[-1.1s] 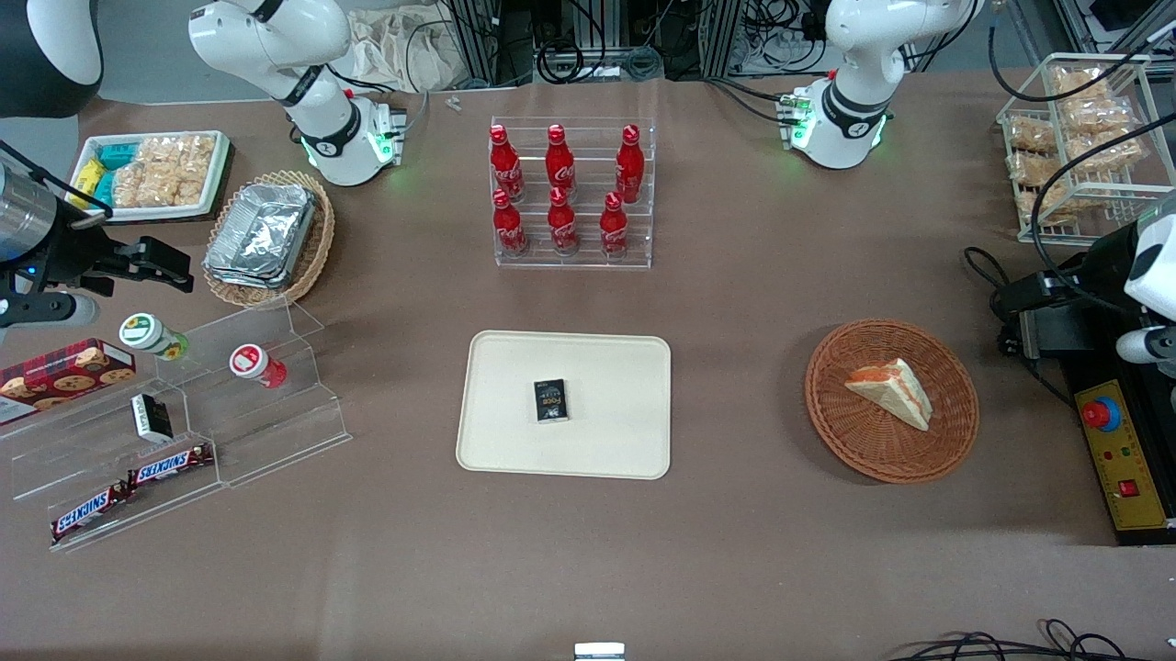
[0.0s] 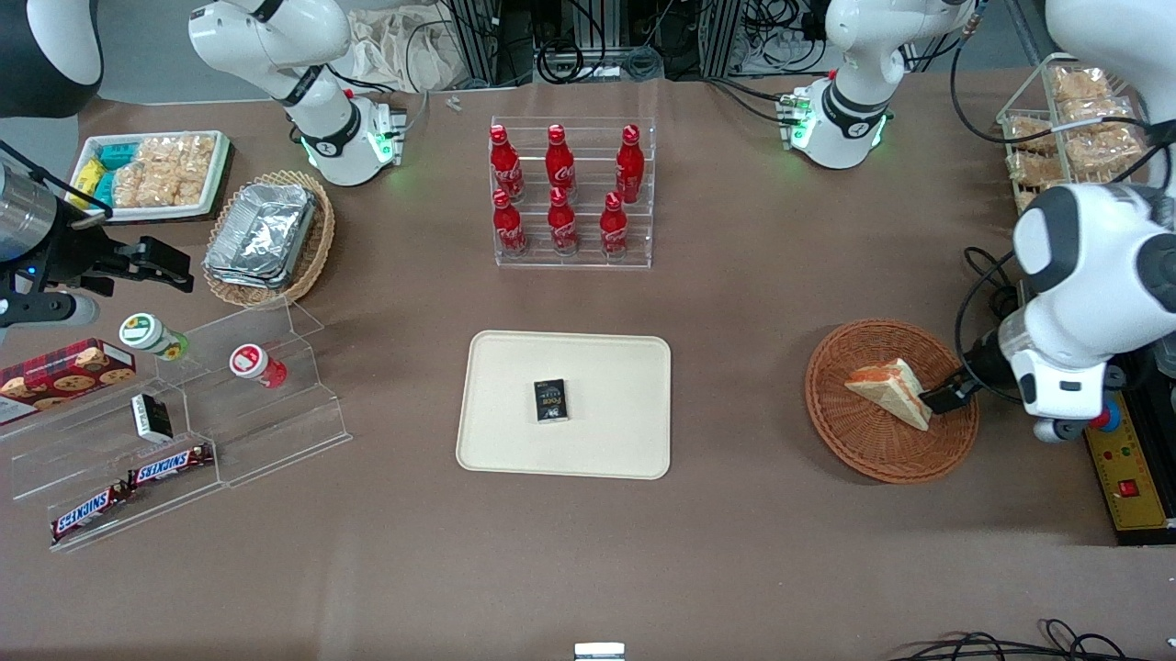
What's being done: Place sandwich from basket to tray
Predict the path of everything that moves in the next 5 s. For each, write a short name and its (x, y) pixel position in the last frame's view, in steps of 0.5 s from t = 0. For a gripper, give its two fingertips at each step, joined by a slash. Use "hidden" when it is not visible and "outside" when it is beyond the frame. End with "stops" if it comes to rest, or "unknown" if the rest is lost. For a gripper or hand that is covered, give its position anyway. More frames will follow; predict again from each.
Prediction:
triangular sandwich: (893, 391) (893, 391) (893, 391) (895, 392) (897, 392) (881, 380) (748, 386) hidden hidden hidden (645, 409)
gripper: (934, 410)/(970, 372) (906, 410)/(929, 367) (893, 400)/(917, 360) (885, 396)/(906, 363) (905, 395)/(914, 380) (929, 379)/(938, 369) (753, 376)/(765, 371) (668, 399)/(679, 397) (641, 397)/(656, 395) (629, 415)/(680, 403) (802, 419)/(857, 385)

